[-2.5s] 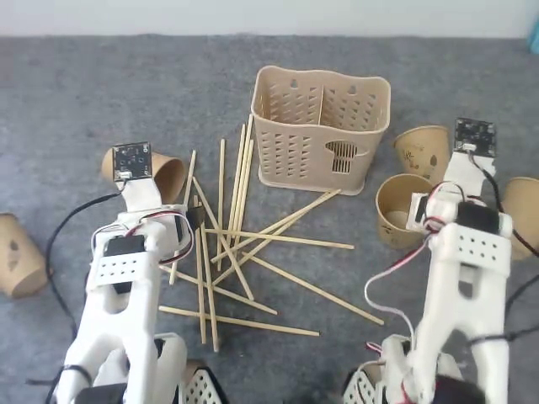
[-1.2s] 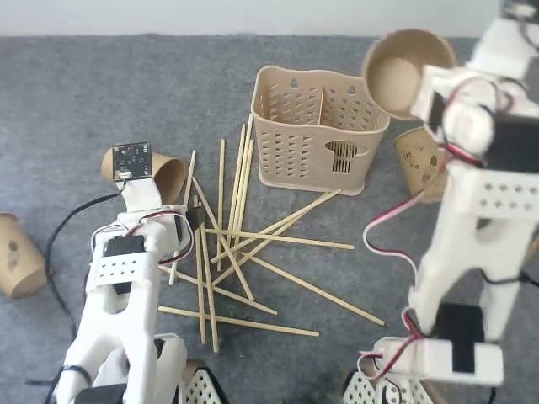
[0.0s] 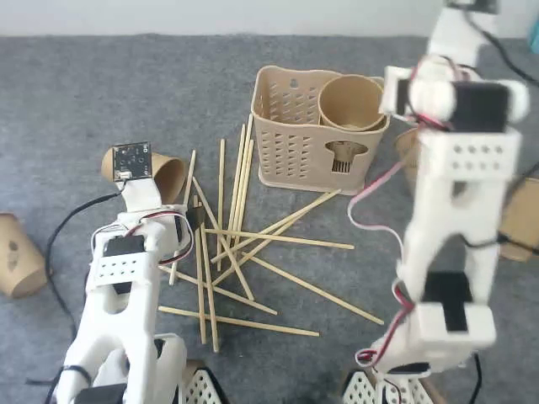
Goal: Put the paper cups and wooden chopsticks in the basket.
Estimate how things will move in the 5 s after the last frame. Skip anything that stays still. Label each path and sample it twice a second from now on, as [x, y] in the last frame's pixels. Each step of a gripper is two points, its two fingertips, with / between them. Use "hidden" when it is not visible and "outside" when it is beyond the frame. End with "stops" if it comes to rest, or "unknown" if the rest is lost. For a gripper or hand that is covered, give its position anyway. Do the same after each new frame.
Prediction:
brown paper cup: [16, 256] hidden hidden [16, 256] [16, 256] [15, 256] [15, 281] [15, 313] [17, 338] [28, 338] [41, 337]
left gripper: [150, 219]/[205, 212] [106, 212]/[160, 199] [62, 205]/[115, 185] [12, 199]/[52, 174] outside [0, 246]/[8, 229] [0, 269]/[8, 254] [0, 297]/[7, 286] [1, 319]/[9, 311] [12, 314]/[23, 307] [37, 310]/[48, 306]
right gripper: [415, 105]/[382, 99] [419, 166]/[393, 162] [424, 226]/[405, 226] [426, 263]/[412, 263] stops

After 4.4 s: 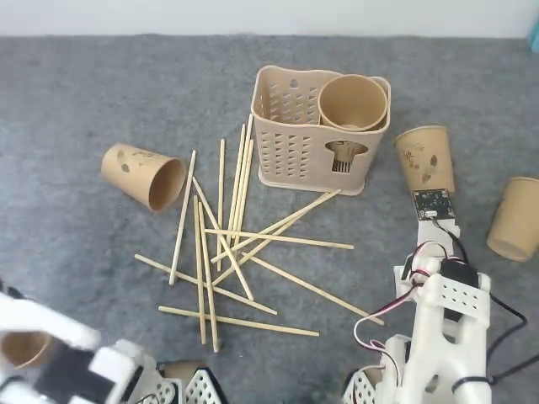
brown paper cup: [25, 338] [38, 337] [49, 337] hidden [98, 137] [177, 92] [295, 52] [334, 76] [349, 101] [351, 106] [351, 106]
left gripper: [7, 315]/[19, 307] [32, 311]/[43, 306] [52, 302]/[62, 301] [59, 268]/[69, 265] [100, 188]/[110, 187] [188, 113]/[198, 114] [298, 75]/[307, 78] [338, 97]/[347, 100] [343, 100]/[394, 124] [262, 72]/[331, 104] [160, 122]/[232, 131]

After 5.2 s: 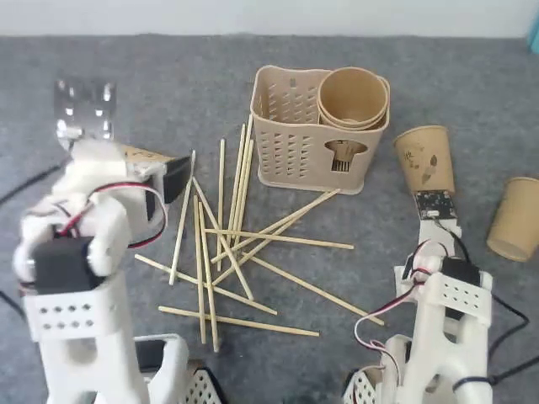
brown paper cup: [518, 219] [518, 219] [518, 219] [518, 221] [516, 230] [513, 246] [510, 261] [512, 279] [514, 293] stops
left gripper: [120, 164]/[191, 158] [141, 217]/[200, 209] [147, 235]/[205, 228] [147, 235]/[199, 229] [147, 235]/[174, 233] [147, 235]/[167, 234] [147, 235]/[160, 234] [147, 235]/[161, 234] [147, 235]/[163, 234] [147, 235]/[184, 229] [147, 235]/[187, 227]
right gripper: [427, 263]/[413, 264] [513, 237]/[495, 229] outside [537, 211]/[530, 195] [537, 218]/[532, 209] [537, 232]/[529, 224] [537, 247]/[527, 239] [537, 271]/[533, 262] [537, 293]/[537, 284] outside outside

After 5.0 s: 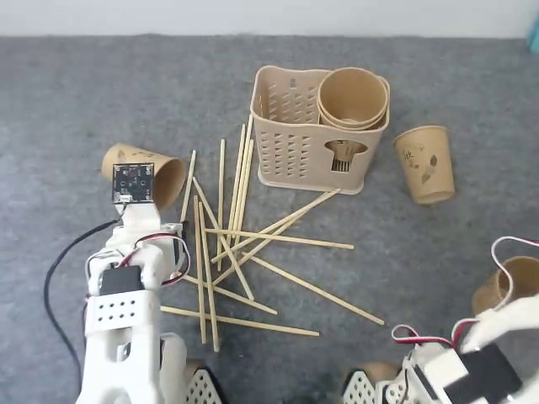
brown paper cup: [514, 293] [511, 294] [505, 300] [486, 314] [472, 322] [475, 321] [477, 321] [477, 319] [481, 303] [491, 243] [442, 163]
brown paper cup: [144, 176] [144, 176] [144, 176] [144, 176] [143, 175] [129, 170] [99, 160] [89, 146] [88, 136] stops
left gripper: [147, 235]/[187, 227] [147, 235]/[187, 227] [147, 230]/[187, 223] [147, 207]/[188, 200] [157, 186]/[187, 186] [144, 179]/[163, 179] [102, 163]/[122, 159] [91, 150]/[110, 144] [84, 146]/[106, 140] [60, 146]/[89, 133] [65, 162]/[103, 151]
right gripper: outside [537, 301]/[537, 292] [537, 305]/[532, 297] [524, 317]/[514, 310] [509, 326]/[499, 320] [511, 326]/[501, 319] [512, 325]/[502, 318] [512, 324]/[502, 317] [516, 309]/[506, 302] [528, 254]/[518, 248] [486, 182]/[475, 177]

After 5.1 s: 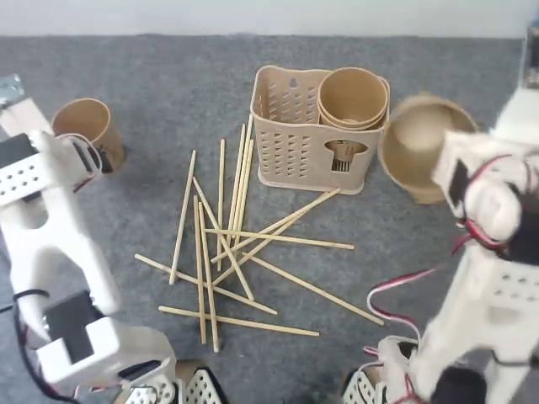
brown paper cup: [430, 146] [404, 126] [378, 105] [360, 95] [353, 99] stops
brown paper cup: [88, 136] [88, 136] [88, 136] [88, 136] [88, 136] [88, 136] [88, 136] [88, 136] [89, 136] [89, 135] [85, 126]
left gripper: [67, 167]/[108, 157] [86, 193]/[130, 180] [104, 220]/[152, 203] [115, 236]/[165, 216] [111, 228]/[161, 209] [87, 187]/[134, 170] [64, 145]/[107, 131] [73, 132]/[111, 121] [86, 131]/[120, 123] [90, 136]/[125, 131] [89, 126]/[106, 124]
right gripper: [475, 167]/[463, 162] [446, 140]/[435, 137] [418, 114]/[407, 112] [414, 107]/[394, 104] [440, 137]/[403, 132] [441, 197]/[414, 192] [443, 256]/[426, 252] [443, 269]/[427, 265] stops

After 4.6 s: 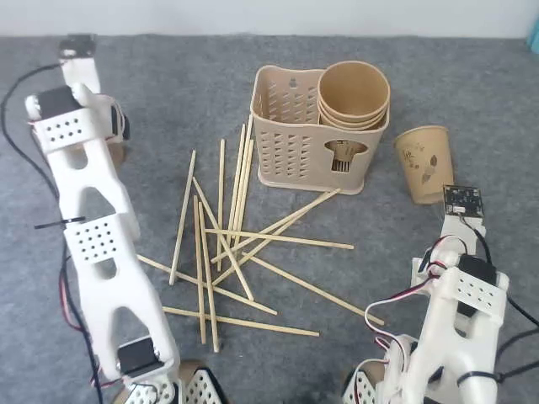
brown paper cup: [89, 135] [83, 124] [103, 109] [190, 80] [291, 55] [312, 64] [337, 74] [354, 85] [354, 93] stops
left gripper: [91, 137]/[125, 133] [88, 123]/[101, 122] [113, 111]/[124, 111] [204, 94]/[214, 97] [324, 67]/[342, 77] [335, 83]/[350, 91] [343, 88]/[373, 108] [326, 74]/[386, 111] [260, 77]/[325, 106] [186, 135]/[242, 152] [149, 219]/[182, 221]
right gripper: [442, 269]/[427, 266] [442, 269]/[427, 266] [443, 268]/[428, 264] [442, 269]/[426, 266] [440, 268]/[425, 266] [438, 269]/[423, 267] [437, 269]/[422, 267] [438, 268]/[423, 267] [438, 268]/[423, 267] [442, 262]/[427, 260] [451, 245]/[436, 242]

